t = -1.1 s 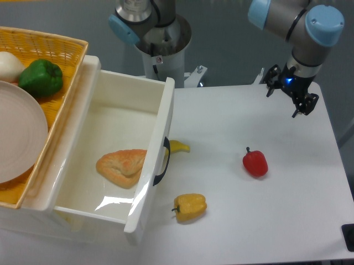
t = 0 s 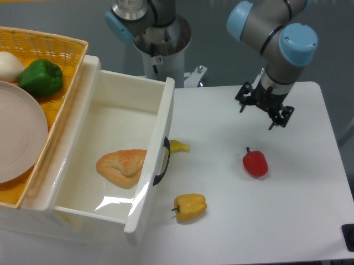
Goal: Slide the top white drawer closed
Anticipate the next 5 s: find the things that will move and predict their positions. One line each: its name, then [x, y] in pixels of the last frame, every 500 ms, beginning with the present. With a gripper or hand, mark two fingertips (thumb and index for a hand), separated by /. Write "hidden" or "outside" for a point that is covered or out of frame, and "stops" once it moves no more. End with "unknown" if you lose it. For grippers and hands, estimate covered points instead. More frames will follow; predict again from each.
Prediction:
top white drawer: [114, 151] [114, 151] [114, 151] [114, 151] [114, 151] [114, 151] [113, 151] [108, 150] [102, 149] [97, 149] [87, 148]
golden bread pastry: [123, 167] [123, 167] [123, 167] [123, 167] [123, 167] [123, 167] [122, 167] [117, 166] [112, 165] [107, 165] [97, 164]
gripper: [270, 126]/[243, 110] [250, 139]/[222, 127] [220, 147]/[217, 145] [205, 157]/[205, 157] [187, 164]/[187, 164] [176, 157]/[176, 157] [170, 155]/[170, 155] [163, 154]/[163, 154] [157, 153]/[157, 153] [152, 153]/[152, 153] [142, 152]/[142, 152]

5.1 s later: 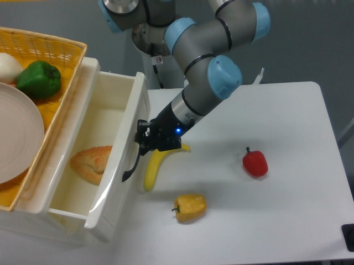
top white drawer: [86, 148] [76, 147] [69, 146] [62, 146] [56, 145] [53, 145] [51, 145] [51, 145] [51, 145] [51, 145] [88, 149]
golden bread pastry: [96, 164] [87, 162] [79, 161] [72, 160] [68, 160] hidden hidden hidden hidden hidden [100, 163]
human hand: outside outside outside outside outside outside outside outside [87, 204]/[98, 192] [93, 167]/[109, 152] [132, 166]/[143, 153]
gripper: [141, 152]/[141, 152] [130, 149]/[130, 149] [123, 148]/[123, 148] [116, 147]/[116, 147] [110, 146]/[110, 146] [107, 146]/[107, 146] [109, 148]/[105, 146] [148, 152]/[131, 146] [210, 147]/[184, 143] [263, 132]/[235, 133] [293, 119]/[263, 119]

